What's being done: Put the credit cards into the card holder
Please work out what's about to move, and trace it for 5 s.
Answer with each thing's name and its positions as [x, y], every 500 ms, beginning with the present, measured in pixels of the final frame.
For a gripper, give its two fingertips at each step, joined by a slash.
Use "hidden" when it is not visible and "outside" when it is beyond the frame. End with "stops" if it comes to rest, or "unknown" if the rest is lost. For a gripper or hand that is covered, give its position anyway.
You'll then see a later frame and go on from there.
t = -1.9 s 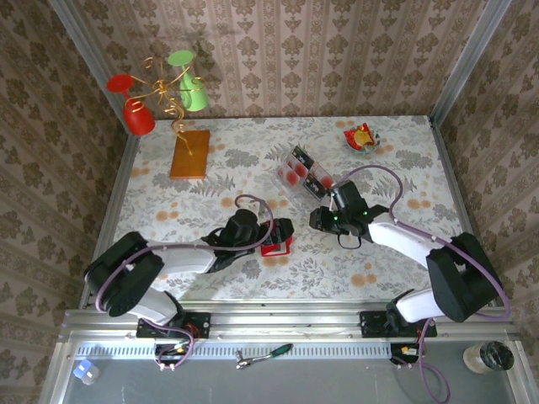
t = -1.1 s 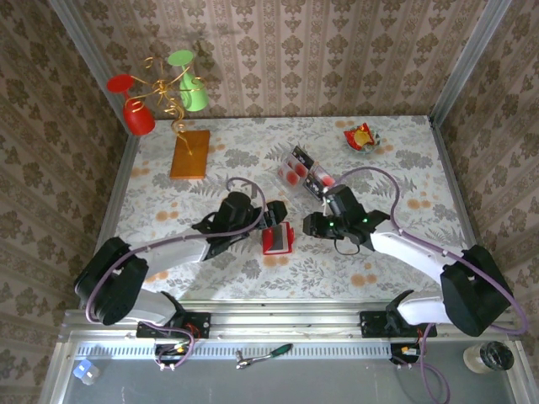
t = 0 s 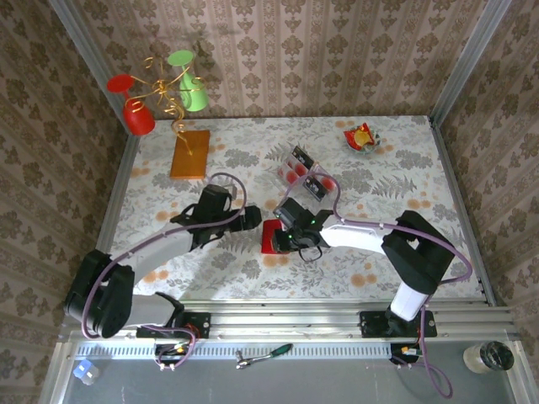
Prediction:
robot's left gripper: [231, 219]/[257, 215] [239, 227]/[266, 230] [239, 229]/[266, 233] [240, 229]/[267, 234] [242, 216]/[269, 219] [242, 225]/[268, 231] stops
robot's right gripper: [276, 245]/[280, 245] [278, 247]/[282, 247] [278, 247]/[282, 246] [278, 246]/[281, 245] [278, 246]/[282, 246] [278, 246]/[282, 246] [292, 222]/[301, 223] [290, 231]/[300, 231] [293, 233]/[294, 233] stops

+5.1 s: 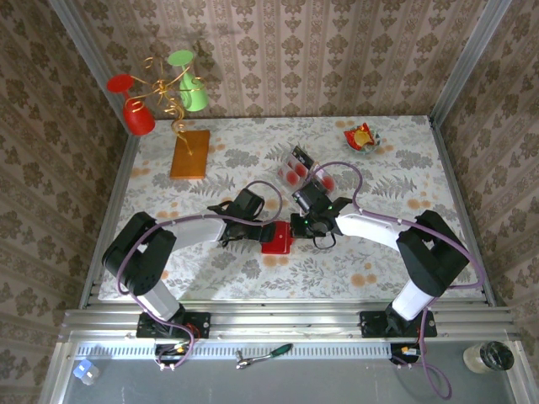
robot's left gripper: [242, 225]/[269, 232] [242, 225]/[269, 231] [242, 225]/[269, 232] [242, 225]/[269, 232] [242, 225]/[269, 232] [242, 225]/[269, 232] [242, 225]/[269, 232] [242, 225]/[269, 232] [242, 225]/[269, 231] [229, 200]/[257, 201] [164, 169]/[195, 163]
robot's right gripper: [294, 231]/[295, 231] [284, 233]/[285, 233] [280, 234]/[281, 234] [280, 234]/[280, 234] [281, 237]/[281, 237] [281, 234]/[281, 234] [280, 234]/[281, 234] [280, 235]/[280, 235] [278, 235]/[281, 235] [267, 218]/[282, 221] [351, 165]/[378, 177]

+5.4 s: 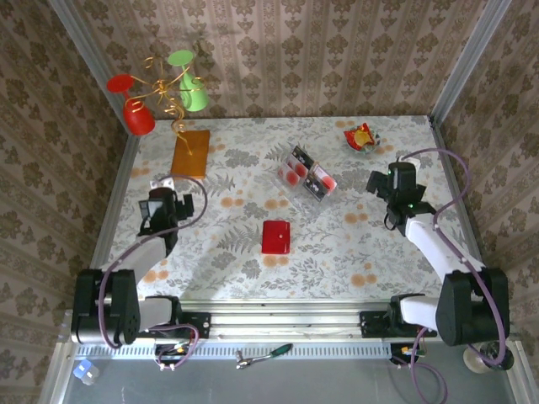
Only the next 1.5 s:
robot's left gripper: [152, 200]/[182, 196] [162, 194]/[192, 194] stops
robot's right gripper: [379, 177]/[409, 186] [366, 193]/[395, 197] [364, 186]/[393, 188] [364, 186]/[393, 188]

